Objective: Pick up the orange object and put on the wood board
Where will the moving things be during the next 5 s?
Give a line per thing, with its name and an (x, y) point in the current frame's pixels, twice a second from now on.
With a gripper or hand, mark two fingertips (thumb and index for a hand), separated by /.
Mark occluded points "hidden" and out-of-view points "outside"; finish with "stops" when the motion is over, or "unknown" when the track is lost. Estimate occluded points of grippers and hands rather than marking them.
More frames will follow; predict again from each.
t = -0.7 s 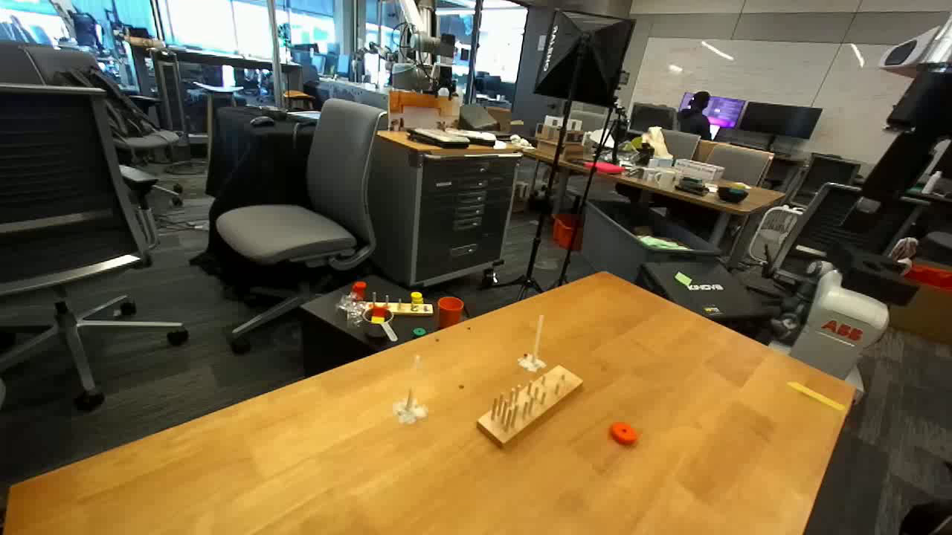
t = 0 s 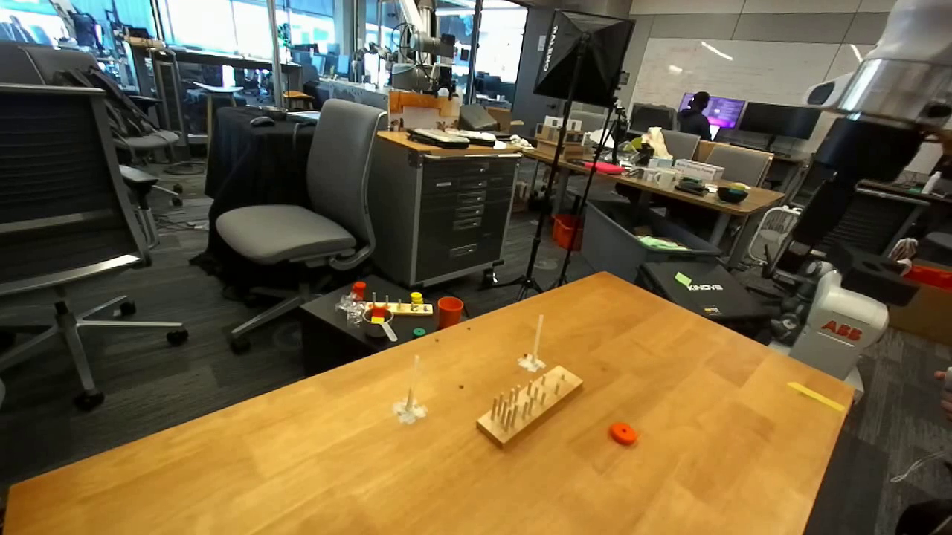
orange ring disc: (623, 434) (623, 434) (623, 434) (623, 434) (623, 434) (623, 434) (623, 430) (622, 424) (600, 379) (576, 365) (565, 367)
human hand: (939, 374)/(943, 401) (931, 412)/(937, 436) (923, 450)/(931, 471) (918, 464)/(925, 486) (918, 472)/(925, 491) (927, 479)/(932, 496) (928, 469)/(925, 483) (924, 446)/(908, 457) (920, 420)/(897, 430) (908, 426)/(883, 436) (897, 436)/(873, 444)
gripper: (796, 256)/(787, 269) (707, 331)/(692, 356) (668, 371)/(652, 403) (644, 398)/(626, 432) (632, 404)/(612, 438) (632, 412)/(610, 445) (624, 426)/(609, 444) (625, 418)/(613, 429) (605, 374)/(591, 384) (576, 354)/(562, 363) (567, 360)/(553, 370)

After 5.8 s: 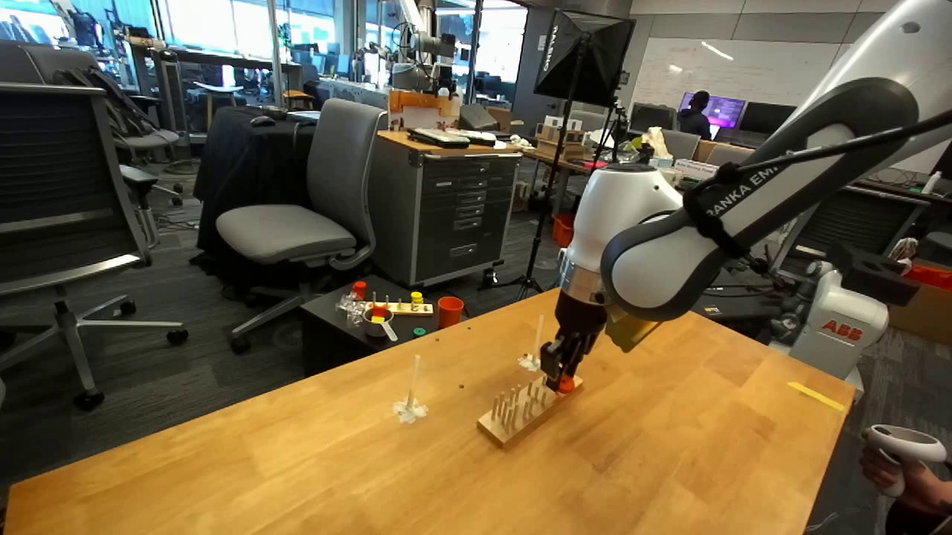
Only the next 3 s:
human hand: (882, 450)/(864, 450) (883, 454)/(863, 439) (901, 436)/(885, 426) (936, 380)/(943, 409) outside outside outside
gripper: (566, 377)/(553, 388) (561, 376)/(548, 386) (564, 377)/(546, 391) (572, 352)/(542, 374) (615, 327)/(587, 351) (697, 333)/(674, 362) (757, 340)/(741, 371)

